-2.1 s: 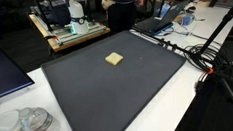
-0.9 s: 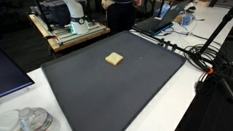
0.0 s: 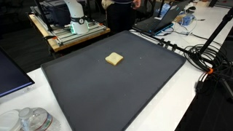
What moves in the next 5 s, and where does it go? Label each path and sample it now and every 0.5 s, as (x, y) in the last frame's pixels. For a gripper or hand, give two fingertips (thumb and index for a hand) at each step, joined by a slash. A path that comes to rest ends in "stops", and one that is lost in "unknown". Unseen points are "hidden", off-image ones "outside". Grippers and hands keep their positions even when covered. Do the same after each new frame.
human hand: (133, 4)/(136, 7) (123, 1)/(120, 3) outside outside outside outside outside (138, 13)/(141, 16) (132, 9)/(134, 11) (131, 7)/(132, 9) (135, 6)/(137, 8)
gripper: outside outside outside outside outside outside outside outside outside outside (121, 6)/(123, 5)

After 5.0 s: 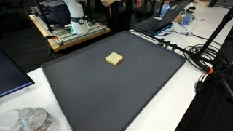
gripper: (121, 6)/(123, 5) (122, 19)/(124, 18) (122, 19)/(124, 18) (122, 19)/(124, 18) (122, 19)/(124, 18) (121, 23)/(124, 22) (119, 40)/(122, 40) (113, 48)/(117, 48) (115, 46)/(119, 46) (117, 46)/(120, 46) (122, 44)/(125, 44)

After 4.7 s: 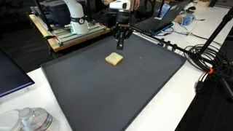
gripper: (119, 45)/(122, 45) (125, 42)/(128, 43) (128, 40)/(131, 41) (126, 38)/(129, 39) (121, 36)/(123, 36) (118, 35)/(121, 34) (115, 36)/(118, 35) (108, 40)/(111, 39) (104, 44)/(107, 42) (104, 42)/(107, 41) (104, 48)/(107, 46)

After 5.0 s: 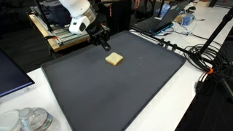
gripper: (104, 48)/(107, 46) (107, 59)/(110, 58) (113, 64)/(115, 62) (118, 63)/(120, 61) (119, 62)/(122, 60) (123, 61)/(125, 60) (123, 57)/(125, 56) (118, 52)/(120, 51) (113, 52)/(115, 51) (112, 53)/(114, 52) (113, 56)/(115, 55)

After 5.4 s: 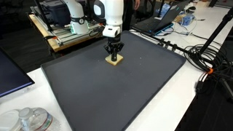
gripper: (113, 58)/(115, 57) (114, 59)/(116, 58) (114, 59)/(116, 59) (113, 59)/(116, 59) (113, 59)/(116, 59) (113, 59)/(116, 59) (114, 58)/(116, 57) (113, 54)/(116, 54) (114, 53)/(117, 52) (118, 52)/(121, 52) (121, 52)/(123, 52)

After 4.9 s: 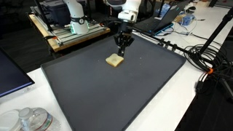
gripper: (120, 52)/(123, 52) (125, 51)/(127, 51) (124, 50)/(127, 51) (127, 45)/(129, 47) (126, 46)/(128, 47) (125, 46)/(127, 48) (126, 46)/(128, 48) (124, 48)/(126, 49) (121, 50)/(124, 50) (118, 51)/(121, 51) (116, 52)/(119, 51)

